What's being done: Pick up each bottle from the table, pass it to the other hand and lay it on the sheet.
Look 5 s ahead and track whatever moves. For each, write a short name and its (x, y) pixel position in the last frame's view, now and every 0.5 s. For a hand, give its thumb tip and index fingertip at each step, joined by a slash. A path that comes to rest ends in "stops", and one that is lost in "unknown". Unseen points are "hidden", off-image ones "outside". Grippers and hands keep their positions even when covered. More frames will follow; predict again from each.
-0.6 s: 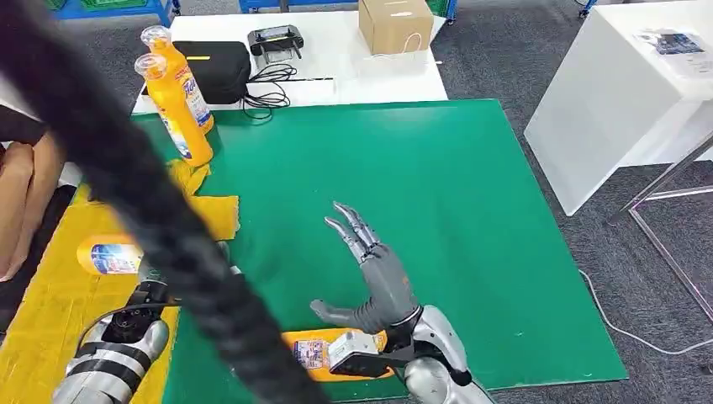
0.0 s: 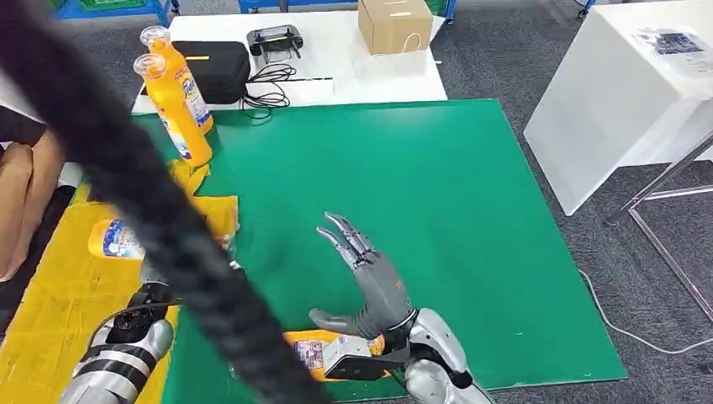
orange juice bottle: (320, 355) (320, 354) (321, 353) (324, 333) (326, 316) (327, 311) (326, 305) (324, 298) (322, 282) (320, 249) (346, 227)
left robot hand: (202, 264)/(184, 221) (193, 265)/(149, 209) (185, 266)/(113, 198) (181, 265)/(96, 193) (180, 266)/(96, 194) (181, 267)/(96, 196) (180, 271)/(95, 201) (178, 276)/(100, 208) (196, 280)/(136, 210) (242, 287)/(209, 204) (261, 304)/(238, 213)
right robot hand: (311, 314)/(316, 229) (312, 345)/(300, 269) (314, 377)/(284, 309) (322, 373)/(283, 316) (332, 351)/(290, 301) (341, 338)/(304, 287) (346, 327)/(315, 274) (345, 318)/(320, 269) (345, 307)/(333, 261) (343, 286)/(349, 232) (359, 266)/(369, 215)

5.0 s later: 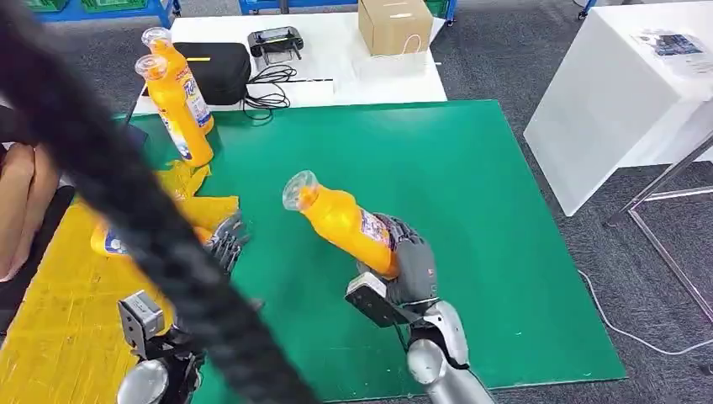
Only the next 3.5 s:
orange juice bottle: (160, 240) (160, 240) (160, 240) (160, 240) (160, 240) (160, 240) (160, 240) (168, 227)
orange juice bottle: (346, 227) (307, 256) (267, 286) (257, 291) (254, 289) (200, 251) (137, 261) (129, 265)
left robot hand: (261, 304)/(238, 213) (257, 309)/(250, 217) (253, 315)/(262, 220) (245, 310)/(263, 239) (236, 304)/(262, 261) (205, 279)/(205, 224) (178, 287)/(168, 233) (178, 289)/(153, 240)
right robot hand: (359, 266)/(369, 215) (324, 298)/(323, 244) (290, 330)/(278, 272) (282, 336)/(268, 278) (281, 336)/(267, 278) (302, 307)/(325, 225) (330, 281)/(366, 206) (330, 268)/(368, 193)

